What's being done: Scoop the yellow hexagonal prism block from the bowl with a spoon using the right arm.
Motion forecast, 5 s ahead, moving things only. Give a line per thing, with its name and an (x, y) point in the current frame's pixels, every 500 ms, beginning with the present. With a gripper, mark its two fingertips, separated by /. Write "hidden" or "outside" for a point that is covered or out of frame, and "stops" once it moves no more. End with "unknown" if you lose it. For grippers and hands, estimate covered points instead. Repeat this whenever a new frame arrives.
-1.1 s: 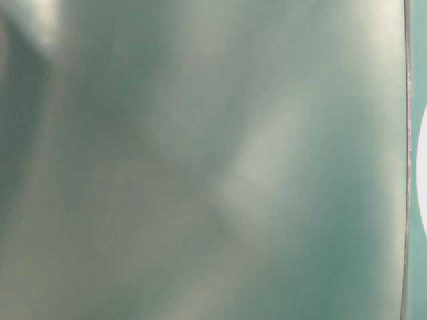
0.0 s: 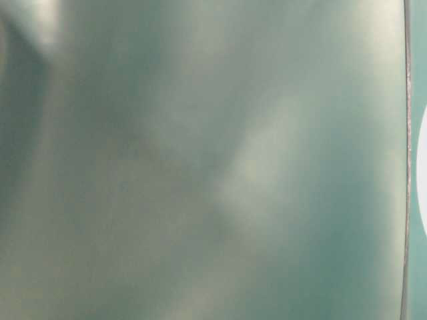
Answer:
red plastic spoon: hidden hidden hidden hidden hidden hidden hidden hidden (385, 53) (365, 75) (396, 93)
robot's right gripper: outside outside outside outside outside outside outside outside outside (341, 47)/(341, 52) (386, 79)/(381, 79)

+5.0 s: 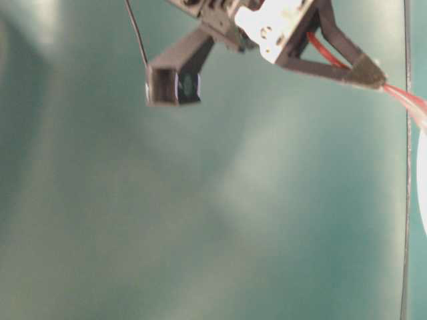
red plastic spoon: (396, 93) (410, 80) (413, 79) (412, 99) (411, 125) (407, 138) (403, 148) (384, 154) (297, 142) (259, 133) (253, 126)
yellow hexagonal prism block: hidden hidden hidden hidden hidden hidden hidden hidden (263, 181) (259, 177) (252, 171)
robot's right gripper: (386, 80)/(382, 80) (426, 80)/(418, 80) outside outside outside outside/(420, 160) (425, 169)/(415, 159) (392, 168)/(385, 158) (287, 142)/(292, 136) (230, 98)/(243, 99) (231, 98)/(242, 99)

